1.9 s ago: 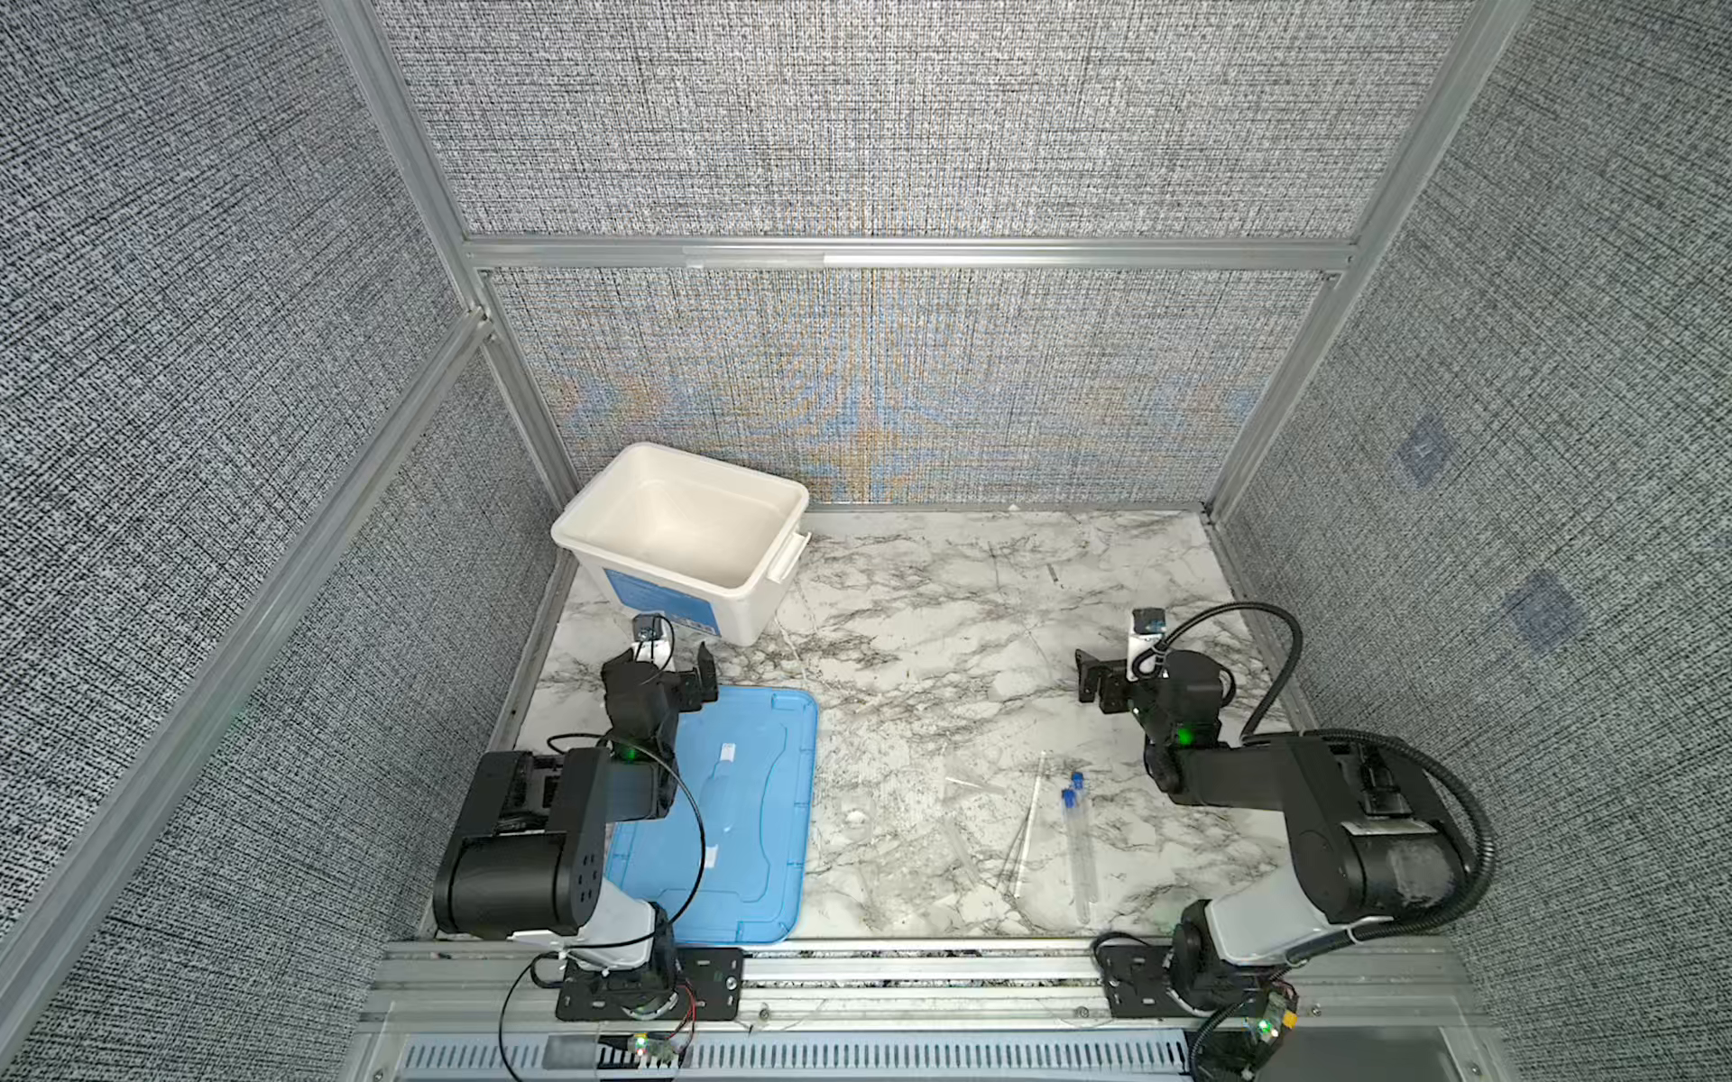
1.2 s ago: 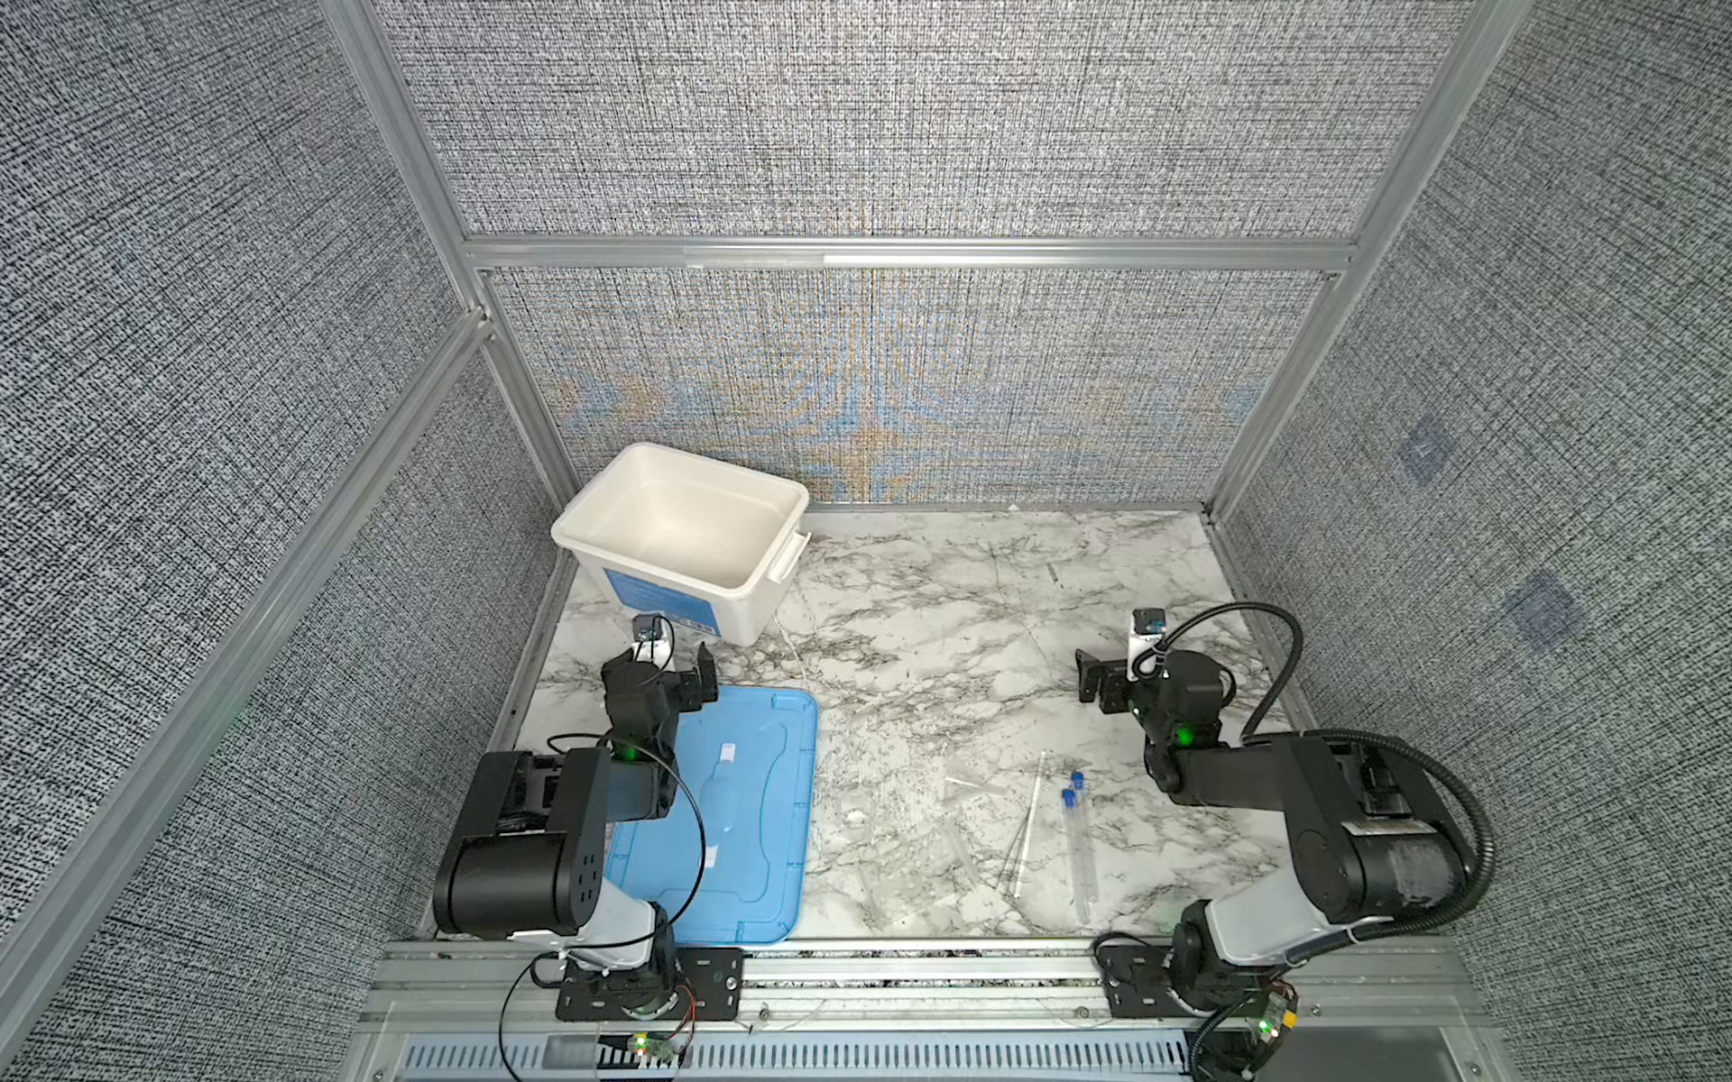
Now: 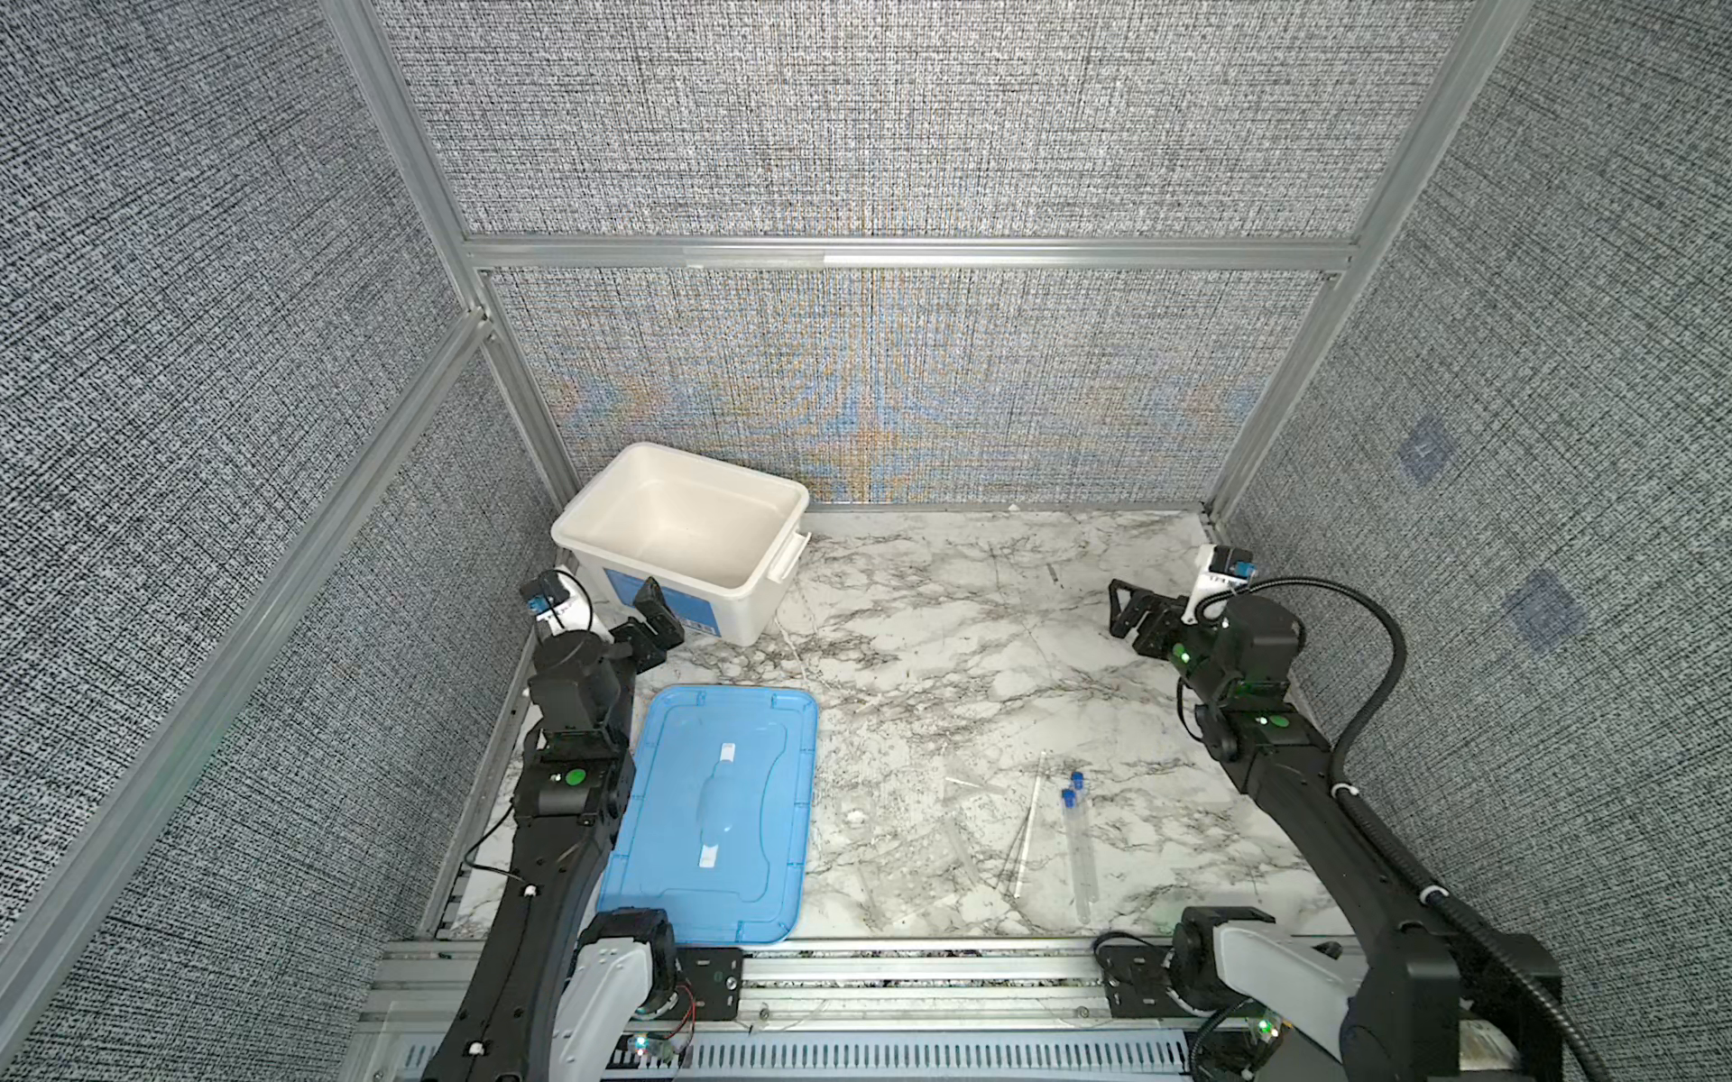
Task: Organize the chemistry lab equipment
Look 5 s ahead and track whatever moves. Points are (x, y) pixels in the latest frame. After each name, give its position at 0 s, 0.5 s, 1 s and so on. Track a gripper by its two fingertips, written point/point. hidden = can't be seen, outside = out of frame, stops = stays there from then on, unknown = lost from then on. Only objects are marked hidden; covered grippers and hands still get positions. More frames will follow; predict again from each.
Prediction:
white plastic bin: (685, 544) (685, 544) (685, 544) (714, 553) (812, 583) (833, 587) (827, 585) (881, 582) (933, 584) stops
robot's left gripper: (583, 616)/(653, 583) (711, 564)/(776, 555) (740, 570)/(800, 569) (808, 577)/(856, 575) (940, 588)/(985, 586) (815, 568)/(878, 566) (686, 664)/(758, 645) (716, 669)/(781, 645) (744, 660)/(804, 635) stops
robot's right gripper: (1114, 583)/(1173, 598) (1087, 608)/(1138, 622) (1085, 609)/(1135, 622) (1092, 617)/(1142, 629) (1068, 632)/(1111, 643) (963, 611)/(997, 610) (935, 587)/(953, 586) (1004, 590)/(1007, 590) (1060, 605)/(1079, 611) (1101, 638)/(1137, 644) (1085, 757)/(1120, 762)

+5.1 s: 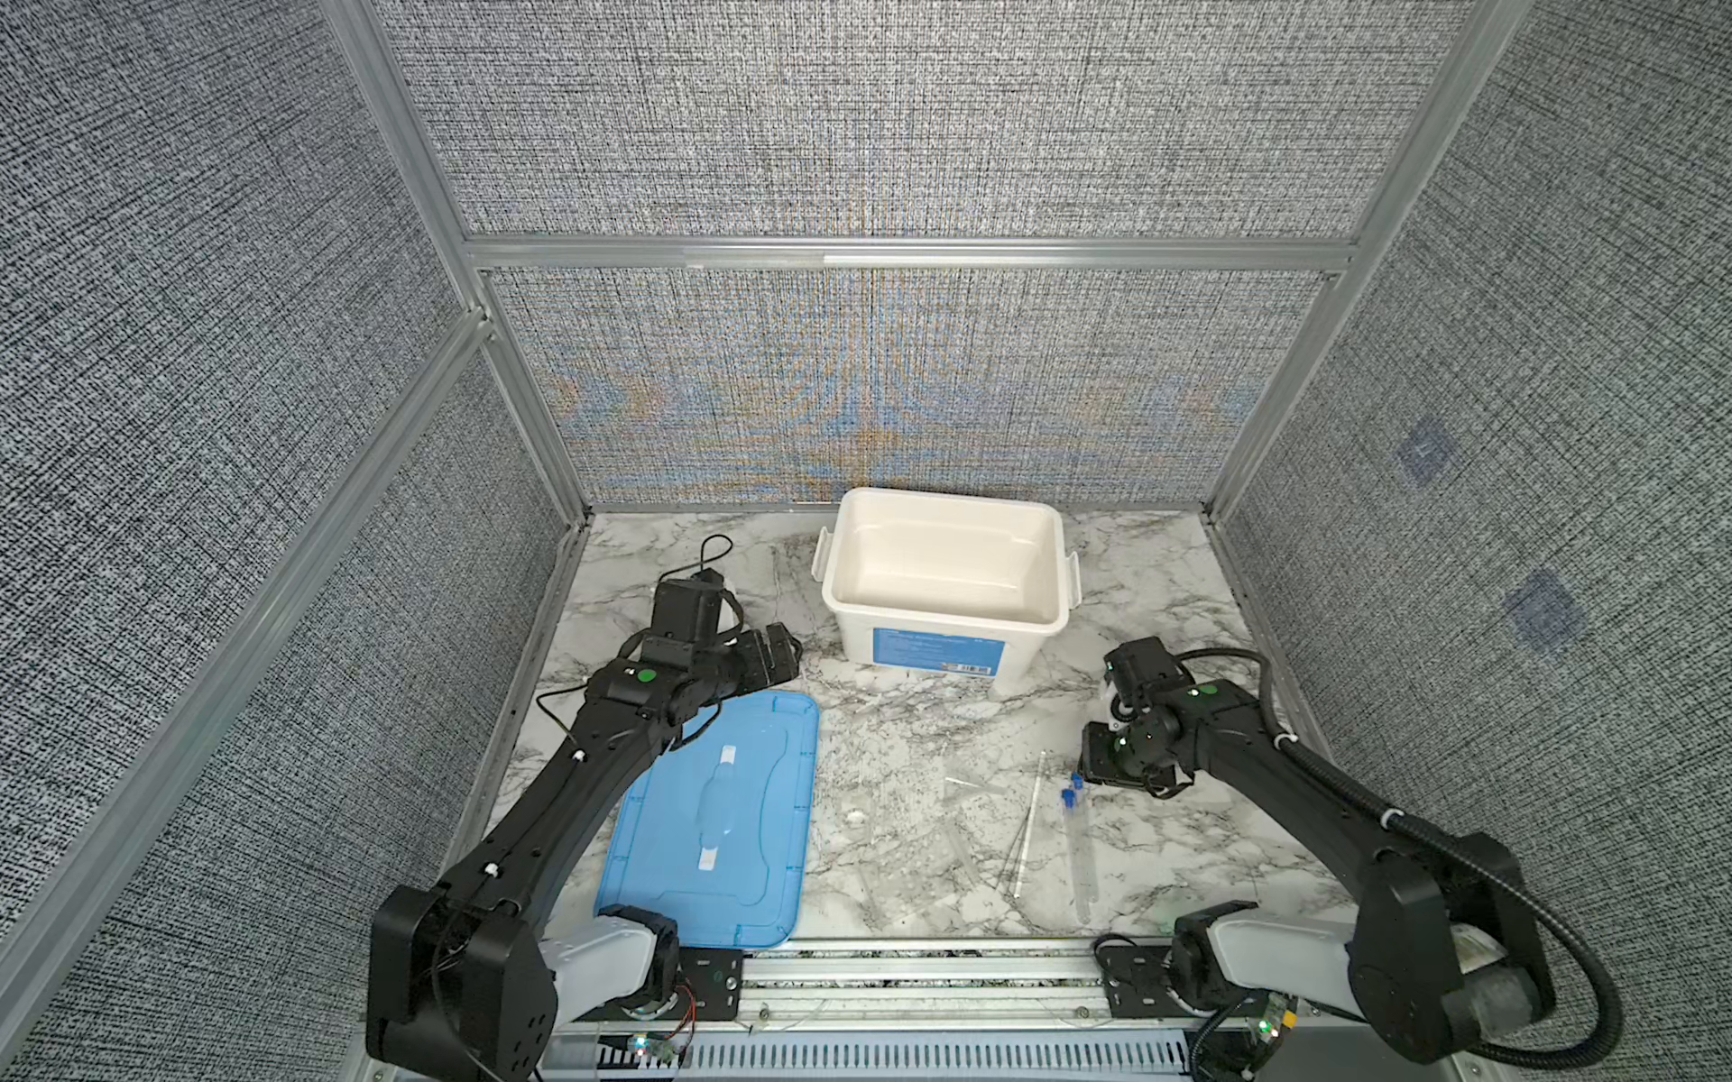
blue-capped test tube: (1085, 836) (1085, 836) (1087, 830) (1089, 820) (1089, 807) (1086, 789) (1037, 793) (975, 807) (937, 824) stops
robot's left gripper: (737, 669)/(799, 649) (730, 681)/(794, 661) (732, 679)/(795, 659) (732, 680)/(795, 661) (737, 674)/(800, 656) (739, 674)/(801, 656) (745, 691)/(805, 668) (741, 698)/(802, 673) stops
robot's right gripper: (1080, 770)/(1113, 775) (1069, 771)/(1093, 776) (1071, 774)/(1084, 776) (1078, 771)/(1084, 772) (1091, 753)/(1097, 754) (1082, 726)/(1088, 727) (1033, 715)/(1036, 715) (958, 748)/(960, 746) (929, 753)/(932, 751) (918, 748)/(926, 742) (893, 769)/(917, 755)

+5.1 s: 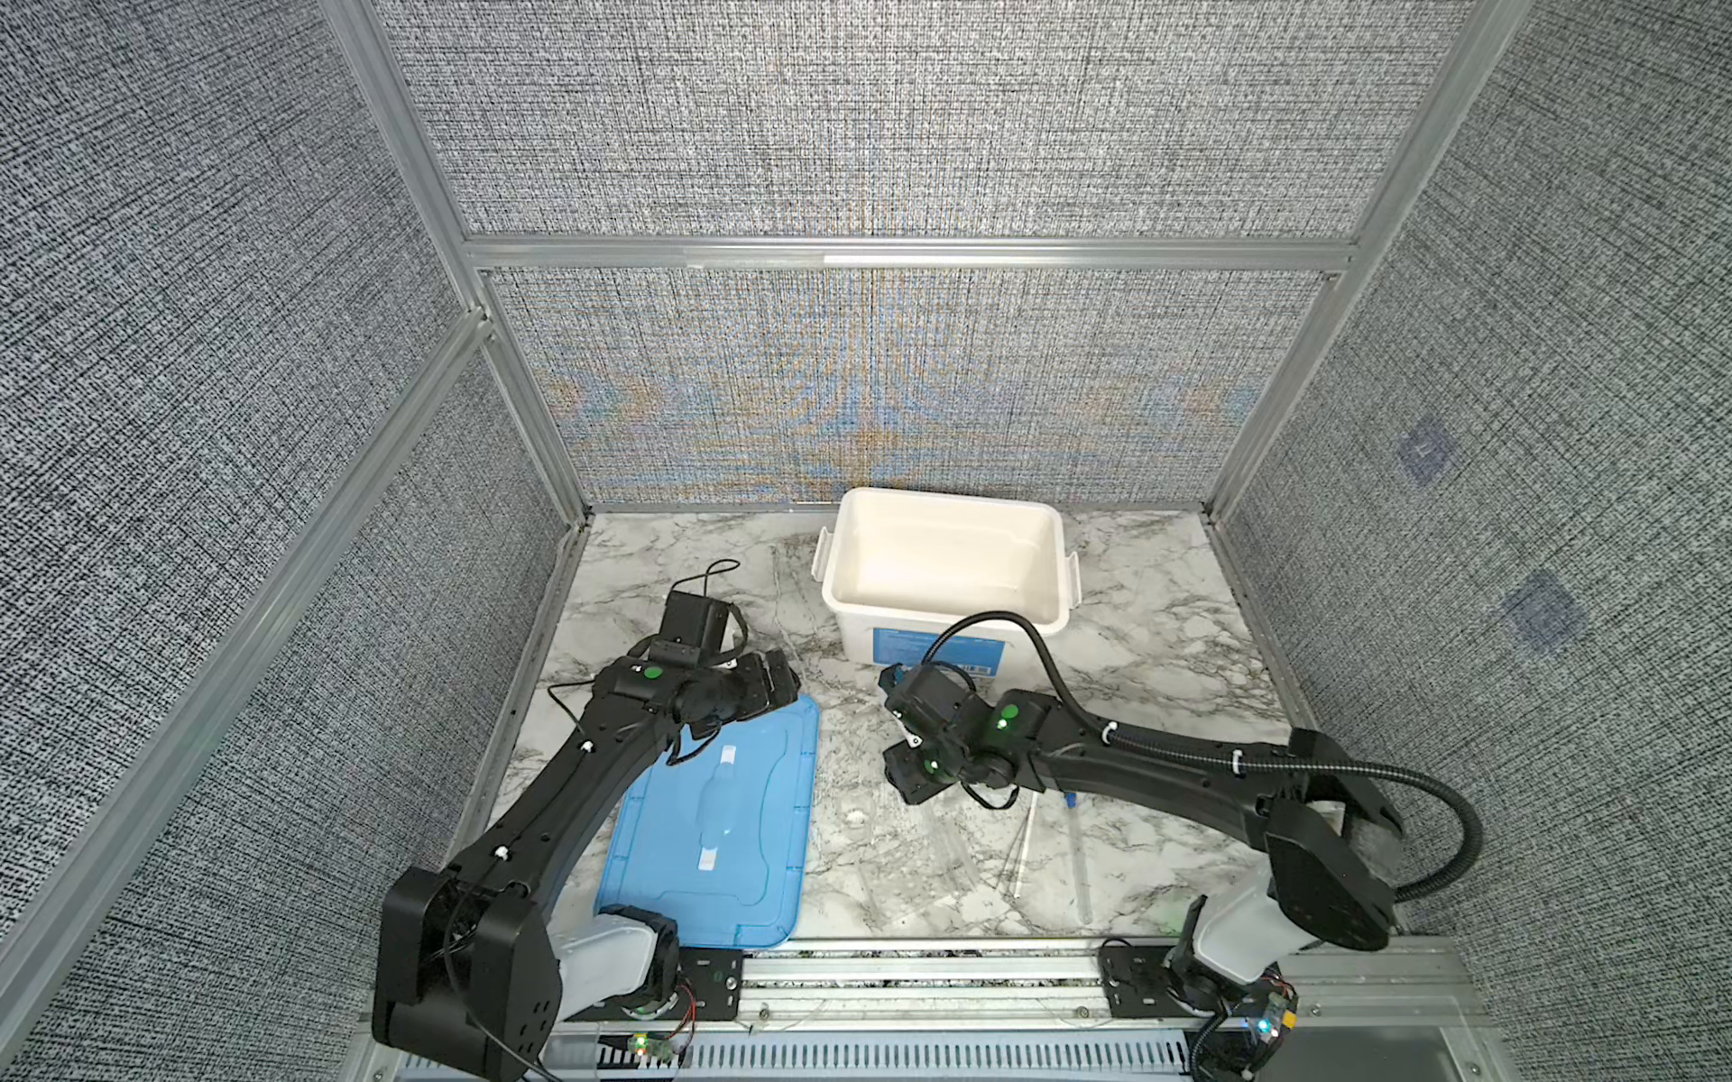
blue-capped test tube: (934, 822) (934, 822) (932, 820) (927, 814) (922, 808) (938, 794) (952, 789) (950, 800) (954, 808) stops
robot's left gripper: (735, 708)/(797, 683) (732, 709)/(795, 684) (732, 709)/(795, 684) (733, 703)/(796, 678) (725, 695)/(788, 669) (719, 690)/(782, 661) (721, 679)/(784, 649) (727, 683)/(789, 655) stops
robot's right gripper: (889, 774)/(919, 757) (895, 798)/(923, 784) (906, 797)/(916, 792) (910, 777)/(918, 773) (892, 775)/(898, 768) (923, 767)/(929, 761) (939, 763)/(945, 758) (937, 776)/(943, 771) (937, 780)/(943, 775) stops

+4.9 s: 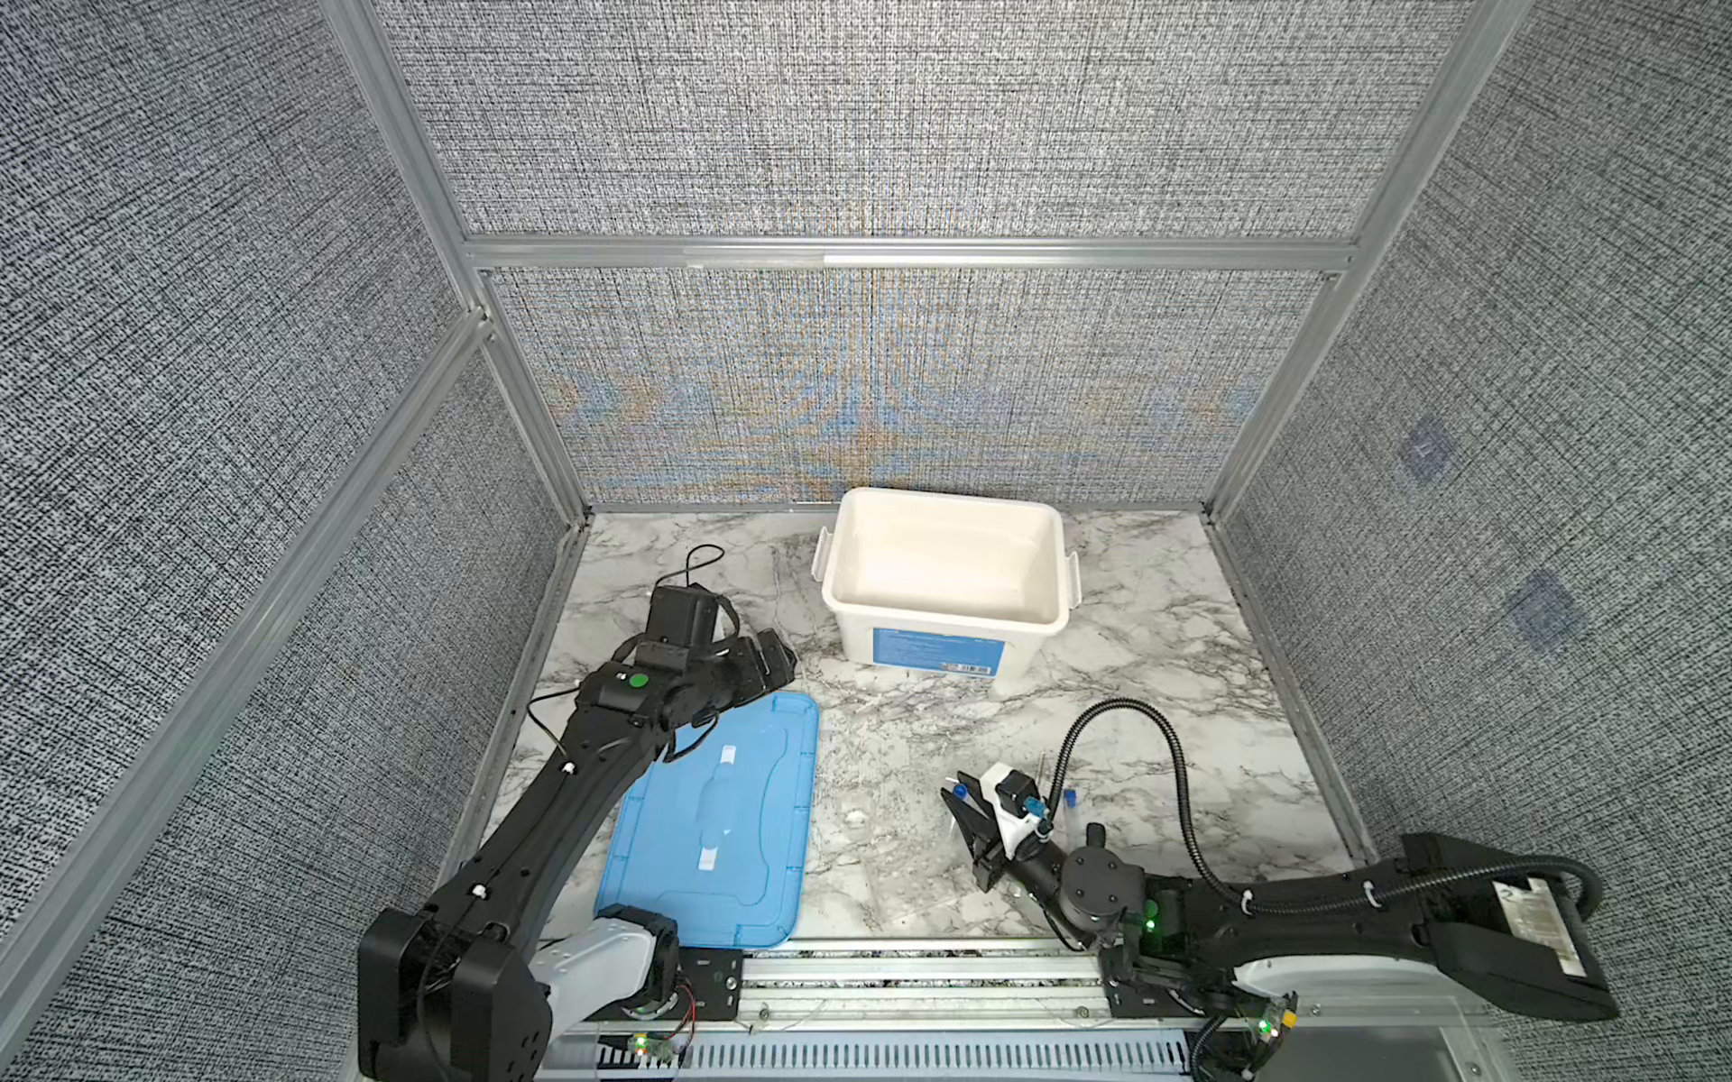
blue-capped test tube: (1077, 855) (1077, 855) (1077, 855) (1077, 855) (1077, 855) (1077, 855) (1077, 855) (1076, 853) (1074, 847) (1072, 841) (1061, 818)
robot's left gripper: (733, 689)/(793, 659) (732, 694)/(792, 664) (727, 697)/(790, 671) (722, 732)/(788, 711) (709, 716)/(778, 698) (684, 729)/(758, 717) stops
robot's right gripper: (943, 791)/(956, 780) (945, 801)/(959, 788) (975, 819)/(1001, 795) (991, 884)/(1017, 865) (1026, 836)/(1056, 837) (1050, 810)/(1084, 814) (1054, 795)/(1081, 798) (1063, 800)/(1076, 801) (1067, 796)/(1078, 797) (1060, 785)/(1066, 785) (1051, 778)/(1057, 777)

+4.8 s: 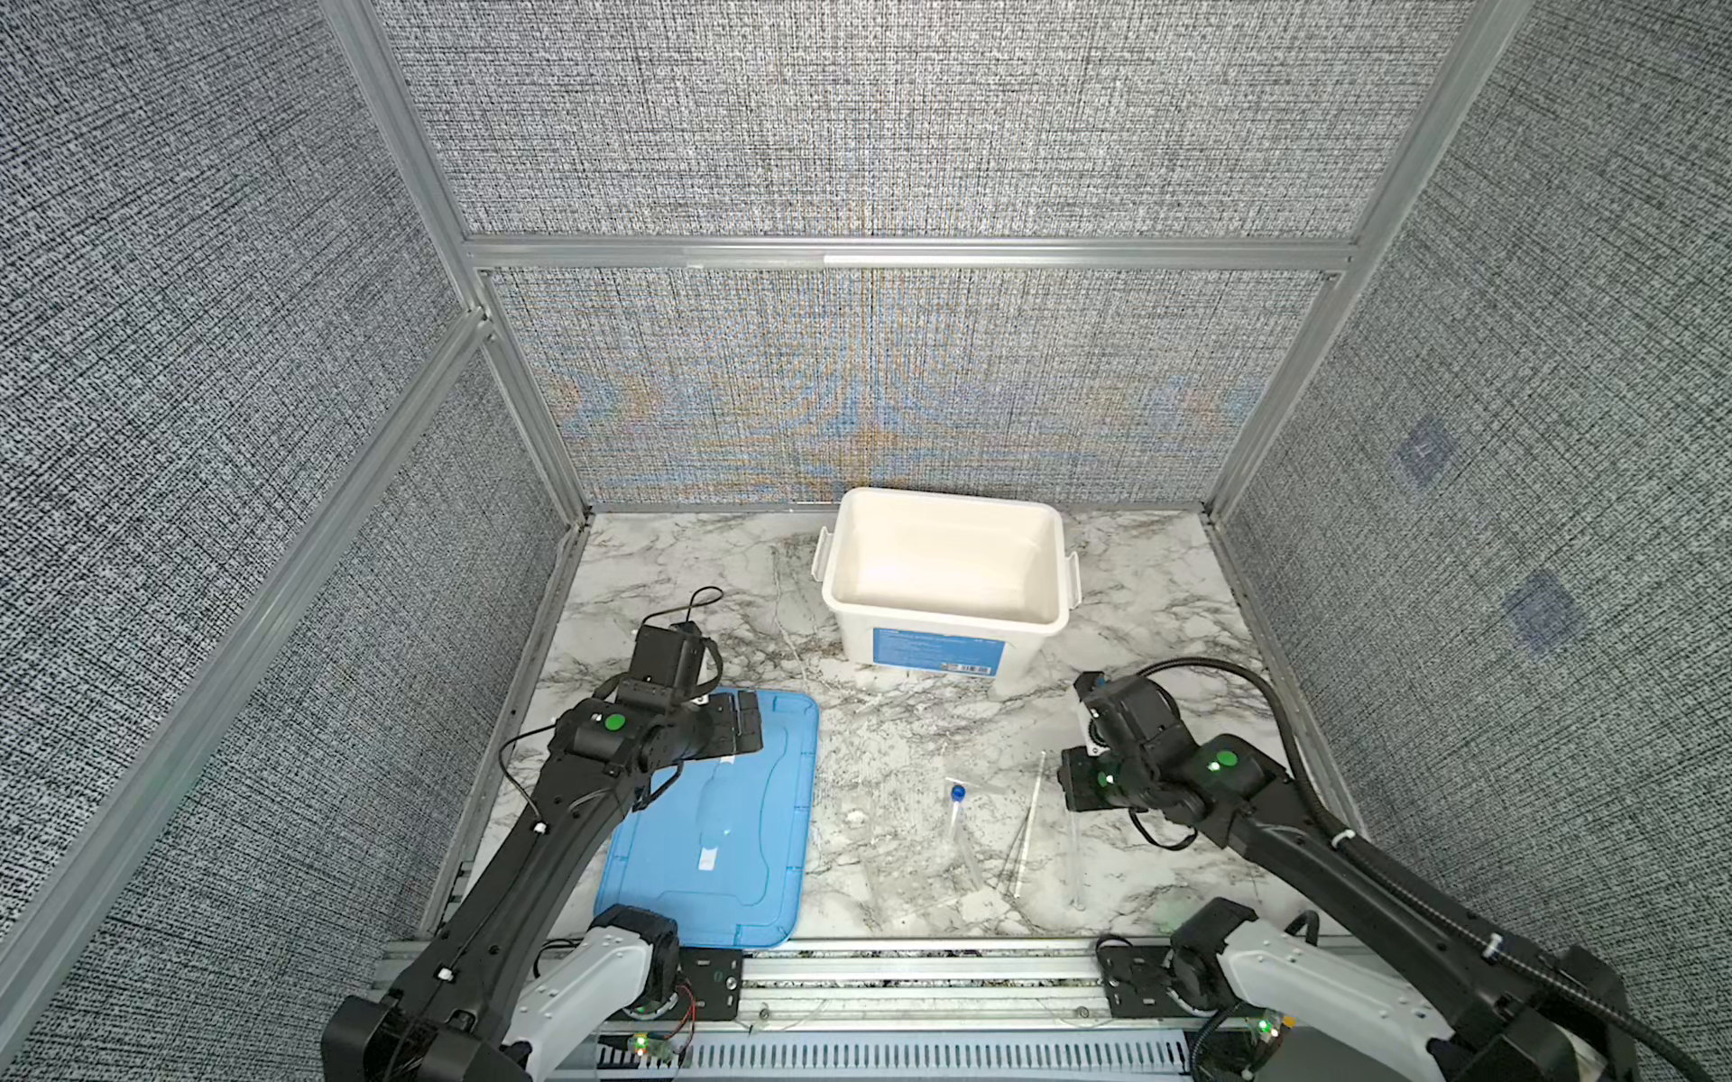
blue-capped test tube: (1072, 825) (1045, 807) (1013, 794) (969, 807) (933, 821) stops
robot's left gripper: (684, 730)/(757, 719) (692, 731)/(764, 720) (700, 723)/(770, 708) (705, 714)/(774, 694) (712, 716)/(779, 693) (719, 704)/(785, 682) stops
robot's right gripper: (1060, 776)/(1066, 776) (1035, 768)/(1039, 766) (1003, 757)/(1006, 754) (941, 787)/(944, 782) (926, 797)/(929, 793) (924, 806)/(927, 802) (919, 800)/(922, 796) (924, 799)/(927, 795) (923, 809)/(927, 804) (928, 818)/(936, 806) (940, 806)/(957, 784)

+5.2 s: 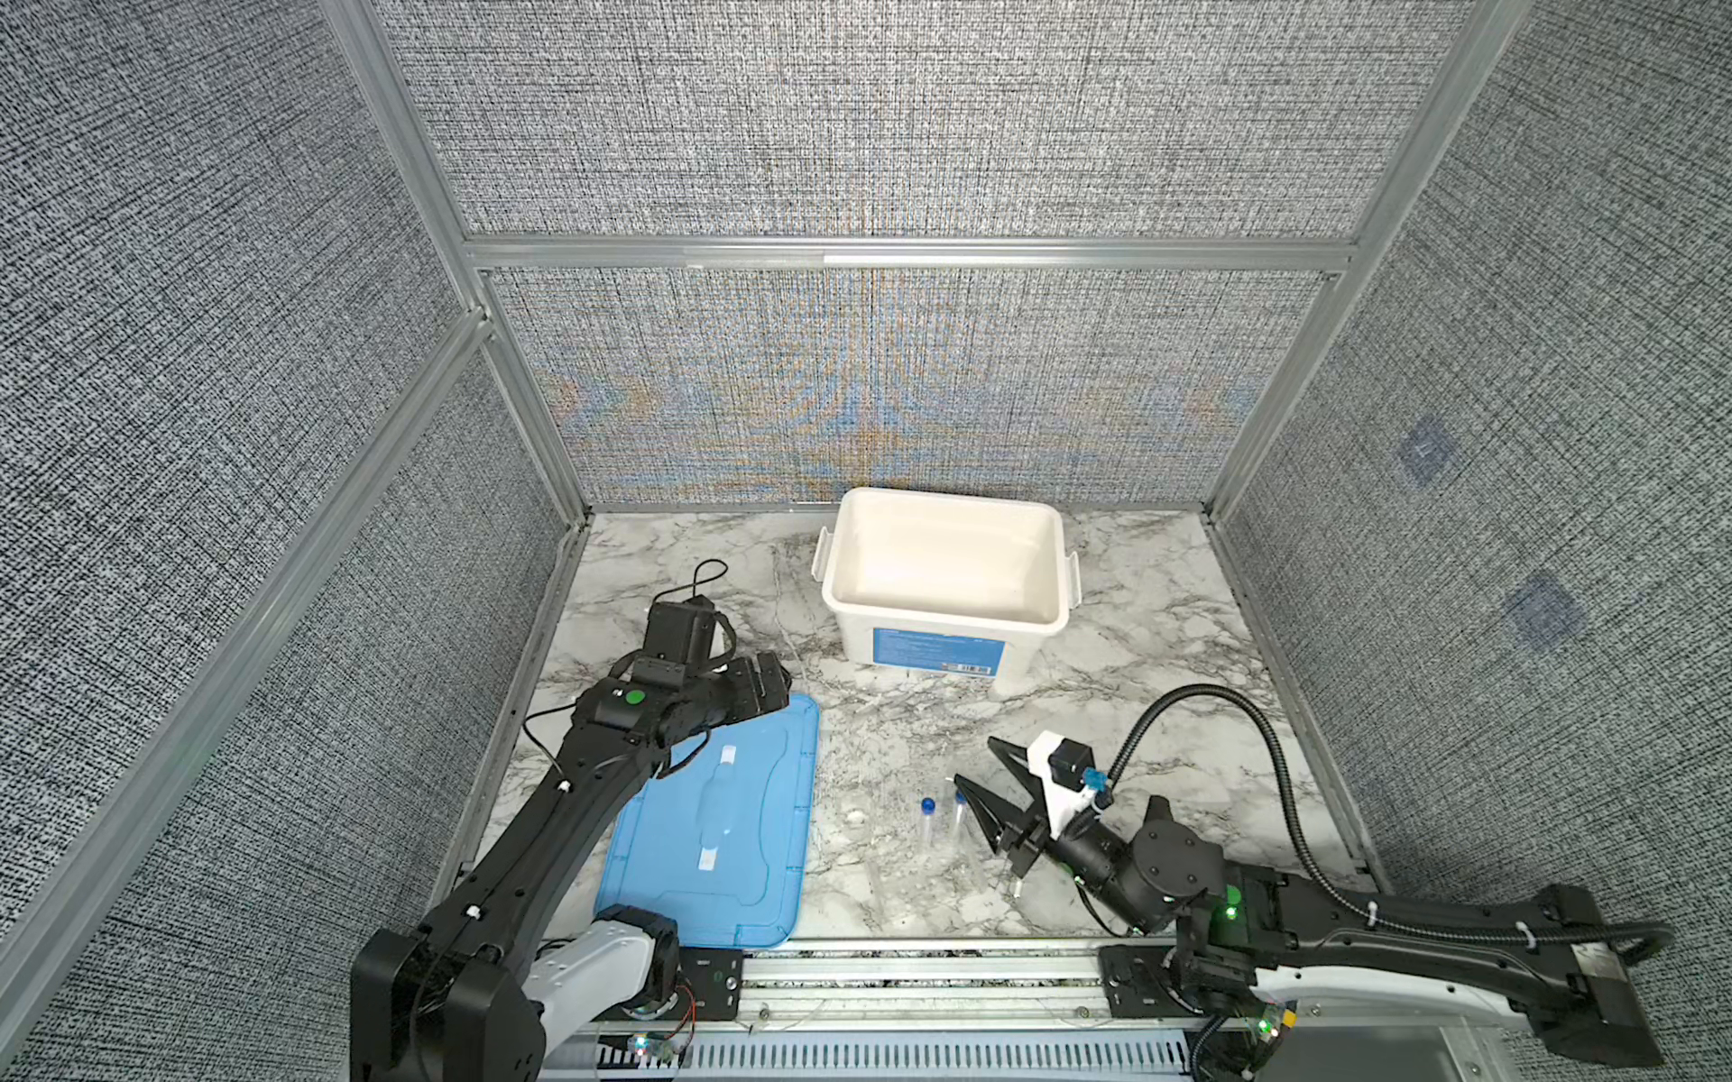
robot's left gripper: (724, 700)/(788, 679) (704, 708)/(774, 691) (714, 751)/(783, 735) (703, 789)/(773, 761) (644, 746)/(715, 711) stops
robot's right gripper: (956, 777)/(986, 746) (1008, 786)/(1054, 756) (984, 815)/(1019, 768) (917, 860)/(890, 770) (863, 936)/(824, 862) (884, 931)/(854, 861) (887, 921)/(862, 853) (891, 918)/(870, 855) stops

